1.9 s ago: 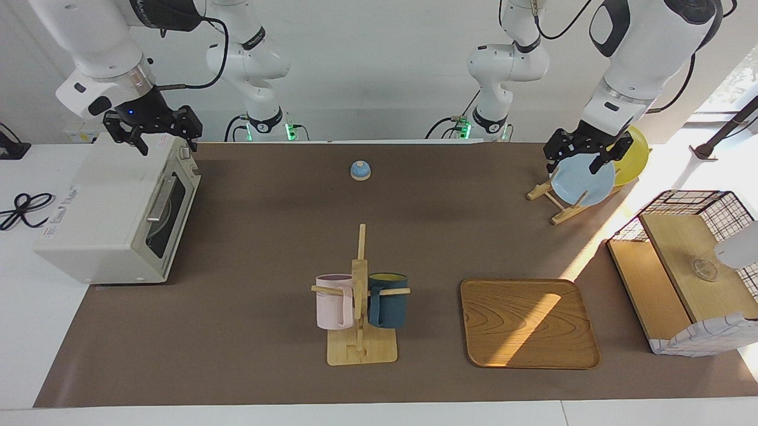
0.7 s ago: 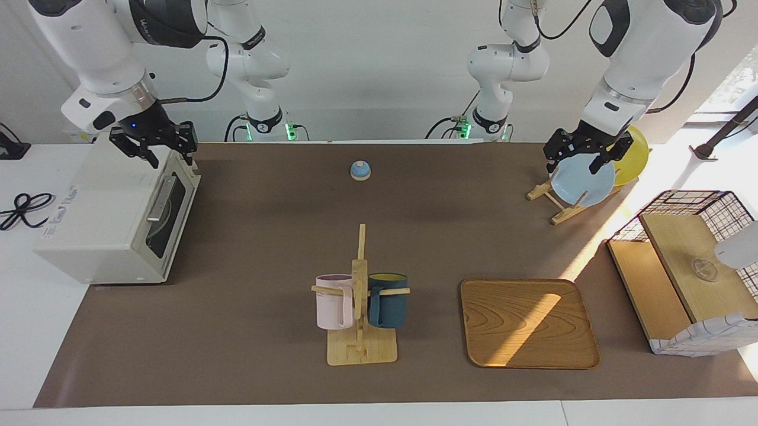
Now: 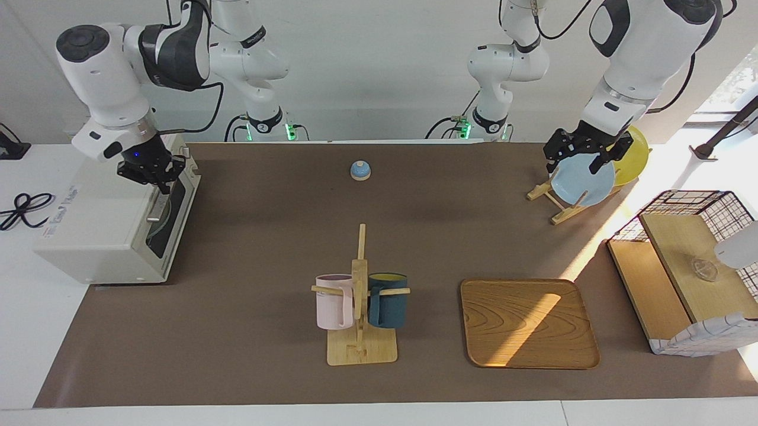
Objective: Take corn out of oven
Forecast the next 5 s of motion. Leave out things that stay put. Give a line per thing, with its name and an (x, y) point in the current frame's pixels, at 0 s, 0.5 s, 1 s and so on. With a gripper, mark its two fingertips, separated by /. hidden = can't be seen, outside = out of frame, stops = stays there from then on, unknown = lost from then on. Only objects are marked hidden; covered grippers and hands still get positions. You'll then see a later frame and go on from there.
oven door with glass window: (168, 218) (168, 218) (168, 218) (173, 217) (187, 221) (198, 226) (205, 231) stops
light green plate: hidden hidden hidden hidden (156, 217) (160, 217) (165, 218) (168, 220) stops
yellow corn cob: hidden hidden hidden hidden (154, 212) (158, 212) (163, 214) (167, 215) stops
robot's right gripper: (162, 196)/(162, 196) (153, 203)/(153, 203) (157, 204)/(157, 204) (168, 206)/(169, 205) (207, 217)/(208, 217) (235, 236)/(235, 236) (238, 238)/(238, 238) (242, 238)/(243, 238) (227, 217)/(230, 216) (203, 213)/(218, 212) (194, 212)/(208, 211)

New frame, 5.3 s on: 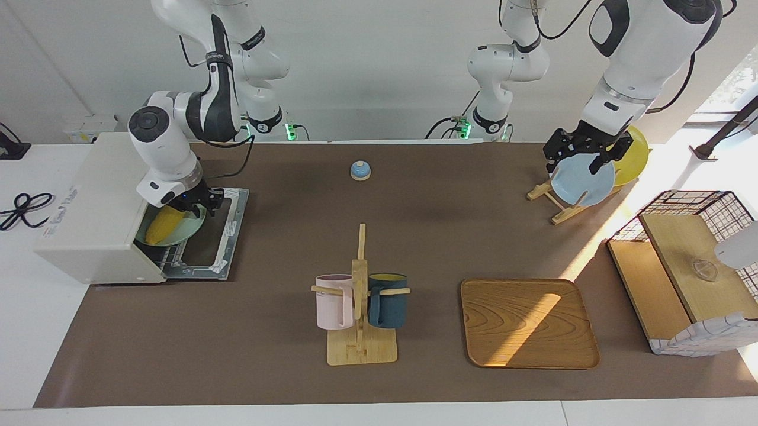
oven door with glass window: (207, 233) (207, 233) (207, 233) (207, 233) (207, 233) (207, 233) (207, 233) (207, 233) (205, 230) (195, 225) (170, 217)
light green plate: (172, 220) (180, 223) (226, 226) (326, 225) (336, 232) stops
yellow corn cob: (171, 219) (181, 221) (221, 224) (323, 223) (336, 230) stops
robot's left gripper: (553, 171)/(592, 171) (553, 171)/(593, 171) (552, 171)/(592, 171) (549, 172)/(589, 174) (538, 176)/(579, 178) (512, 185)/(552, 190) (430, 202)/(466, 213) (374, 210)/(406, 225) (332, 214)/(360, 229) (324, 223)/(353, 237) (322, 228)/(349, 241)
robot's right gripper: (198, 215)/(212, 214) (215, 214)/(216, 214) (290, 210)/(291, 210) (357, 220)/(358, 220) (362, 229)/(368, 229) (321, 228)/(322, 228) (263, 235)/(263, 235) (249, 233)/(249, 233) (240, 230)/(240, 230) (201, 203)/(201, 203) (167, 189)/(177, 189)

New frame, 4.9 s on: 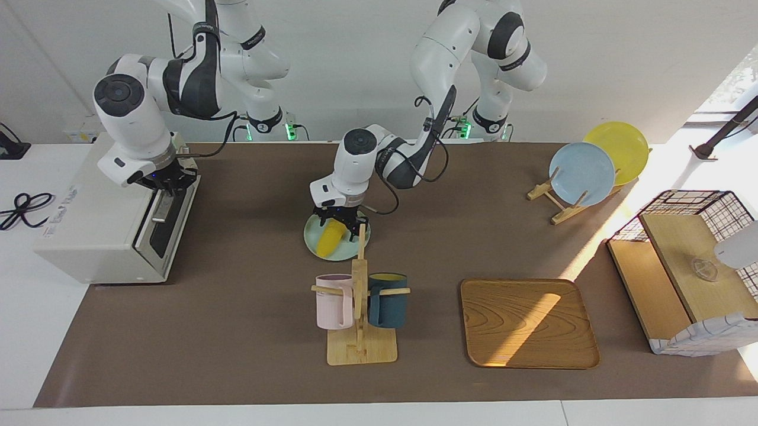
yellow corn cob: (335, 231) (336, 231) (342, 233) (396, 251) (464, 278) (512, 309) (527, 328) stops
robot's left gripper: (322, 228)/(349, 241) (325, 232)/(350, 244) (333, 234)/(350, 241) (382, 244)/(401, 249) (466, 282)/(487, 283) (517, 326)/(538, 327) (516, 333)/(536, 335) (517, 333)/(538, 335) (516, 332)/(541, 335) (515, 326)/(552, 330) (540, 278)/(581, 282)
robot's right gripper: (170, 193)/(176, 193) (148, 152)/(187, 151) (157, 152)/(200, 148) (163, 157)/(208, 152) (172, 158)/(216, 152) (170, 156)/(213, 151) (169, 156)/(212, 152) (153, 155)/(197, 152) stops

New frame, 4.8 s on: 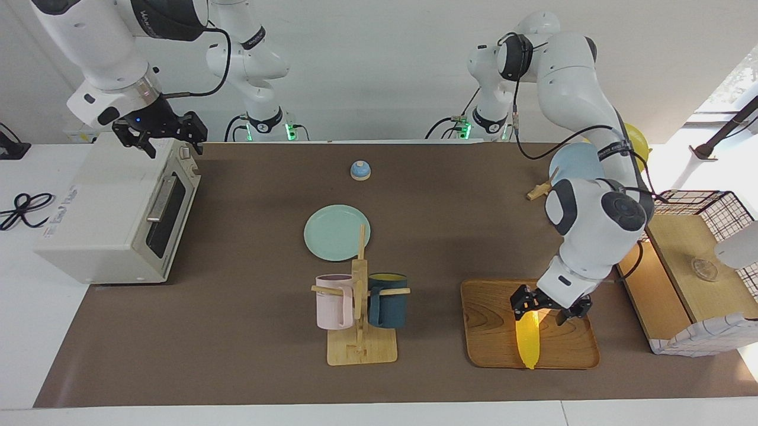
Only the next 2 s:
robot's left gripper: (527, 306)/(566, 309) (552, 236)/(595, 237) (558, 170)/(599, 170) (543, 154)/(580, 154) (541, 159)/(580, 158)

